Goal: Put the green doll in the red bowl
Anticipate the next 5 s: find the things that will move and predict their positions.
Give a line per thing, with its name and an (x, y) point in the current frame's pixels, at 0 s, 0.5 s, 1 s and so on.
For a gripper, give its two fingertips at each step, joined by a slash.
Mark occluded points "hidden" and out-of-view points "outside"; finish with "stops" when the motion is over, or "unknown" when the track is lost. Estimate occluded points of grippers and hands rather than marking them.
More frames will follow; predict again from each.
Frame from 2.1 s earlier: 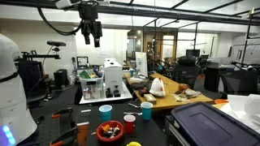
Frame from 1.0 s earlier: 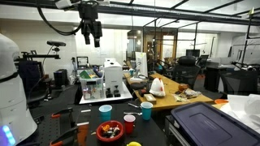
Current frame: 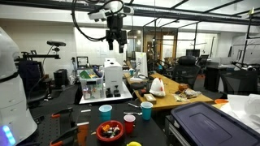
gripper: (121, 53)/(112, 50) (139, 58)/(129, 55) (149, 68)/(140, 64) (152, 79)/(144, 74) (147, 89)/(139, 84) (147, 99)/(138, 93) (149, 110)/(140, 105) (147, 115)/(138, 110) (145, 113)/(136, 108) (143, 118)/(134, 112) (139, 119)/(131, 113)

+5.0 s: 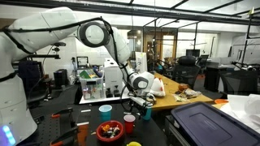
green doll: hidden hidden hidden hidden hidden hidden (135, 113) (135, 99) (130, 97) (120, 98) (110, 99)
gripper: (139, 119)/(131, 113) (137, 120)/(128, 113) (136, 121)/(127, 114) (135, 122)/(125, 116) (135, 122)/(127, 119) (135, 122)/(132, 120) (140, 111)/(136, 110) (140, 96)/(137, 94) (136, 94)/(133, 92) (124, 98)/(121, 95) (114, 100)/(111, 96)

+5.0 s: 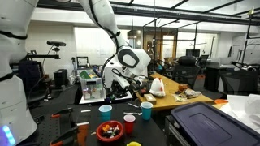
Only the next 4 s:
green doll: (110, 99) (110, 113) (110, 126) (110, 131) stops
gripper: (114, 100)/(111, 96) (113, 102)/(108, 94) (117, 99)/(111, 89) (126, 90)/(118, 82) (134, 83)/(125, 77) (141, 78)/(130, 74) (146, 71)/(135, 69) (147, 68)/(136, 67) (141, 69)/(132, 67)

